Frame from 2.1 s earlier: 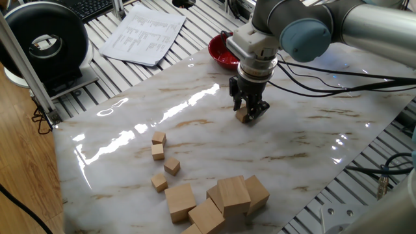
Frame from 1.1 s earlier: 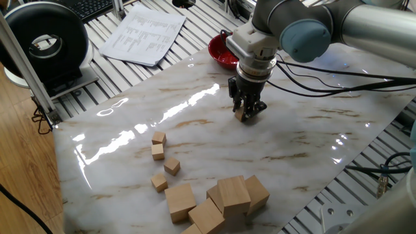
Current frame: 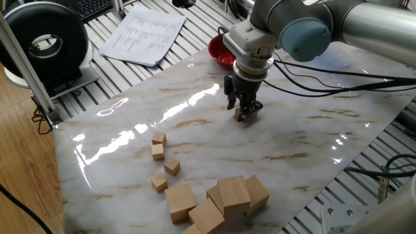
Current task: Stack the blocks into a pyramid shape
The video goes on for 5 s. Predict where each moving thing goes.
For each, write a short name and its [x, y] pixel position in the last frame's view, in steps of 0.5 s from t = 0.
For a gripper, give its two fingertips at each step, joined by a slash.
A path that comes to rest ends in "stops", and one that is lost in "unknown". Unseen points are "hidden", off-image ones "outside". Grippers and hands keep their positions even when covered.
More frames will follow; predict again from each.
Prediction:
gripper: [240, 121]/[230, 110] [229, 121]/[220, 109] [215, 124]/[208, 112] [204, 128]/[198, 115] [200, 134]/[195, 120] [200, 136]/[195, 123] [204, 137]/[200, 123] [210, 136]/[206, 123] [206, 141]/[202, 127] [201, 146]/[198, 133] [207, 138]/[207, 138]

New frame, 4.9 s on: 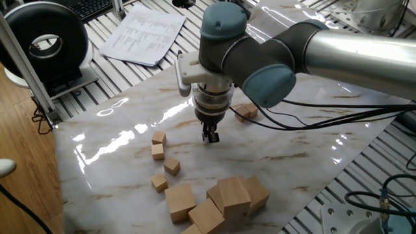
gripper: [206, 139]/[206, 138] [206, 134]/[206, 134] [199, 124]/[198, 123] [195, 124]/[195, 123] [203, 130]/[203, 129] [206, 131]/[206, 131] [200, 135]/[200, 135] [193, 145]/[193, 145] [191, 154]/[191, 153] [193, 157]/[193, 156] [186, 163]/[186, 162]

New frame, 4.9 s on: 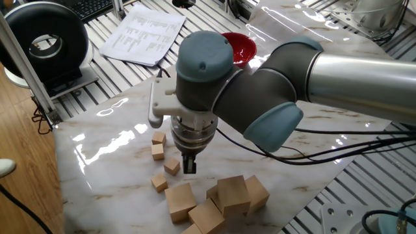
gripper: [189, 160]/[189, 160] [185, 163]/[185, 163] [182, 165]/[182, 165] [181, 166]/[181, 165] [176, 169]/[177, 168] [176, 168]/[176, 168] [178, 168]/[178, 168] [180, 167]/[180, 166] stops

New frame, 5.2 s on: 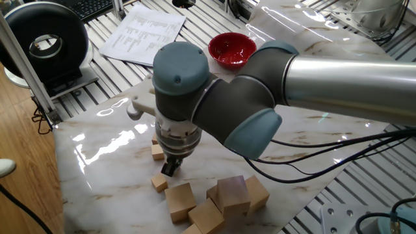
gripper: [180, 164]/[180, 163] [175, 157]/[175, 156] [171, 158]/[172, 158] [166, 162]/[166, 161] [167, 170]/[171, 163] [166, 166]/[171, 156] [163, 164]/[170, 150] [163, 165]/[170, 151] [165, 167]/[172, 153] [167, 170]/[174, 156] [168, 171]/[174, 159]

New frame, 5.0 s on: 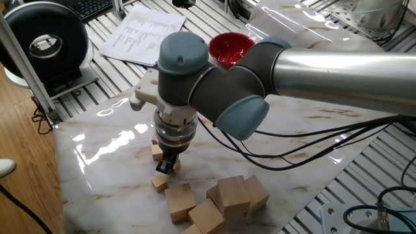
small wooden cube: [172, 166] [172, 166] [174, 162] [177, 158] [182, 150] [186, 146] [188, 147] [185, 145] [183, 141] [191, 133] [201, 124]
gripper: [169, 171]/[174, 159] [171, 169]/[175, 161] [172, 167]/[176, 159] [174, 161]/[178, 153] [179, 153]/[182, 146] [183, 149]/[186, 143] [186, 150]/[189, 144] [183, 148]/[186, 142] [180, 143]/[184, 137] [182, 140]/[186, 135] [195, 127]/[198, 123]

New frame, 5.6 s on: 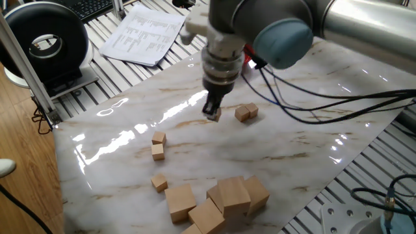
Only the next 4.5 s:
small wooden cube: [214, 114] [221, 111] [227, 108] [228, 105] [229, 103] [229, 106] [231, 109] [233, 111] stops
gripper: [211, 117]/[213, 113] [222, 112]/[224, 108] [225, 110]/[225, 104] [226, 108]/[225, 102] [228, 107]/[226, 102] [229, 109]/[225, 105] [232, 113]/[228, 109] [235, 114]/[231, 110] stops

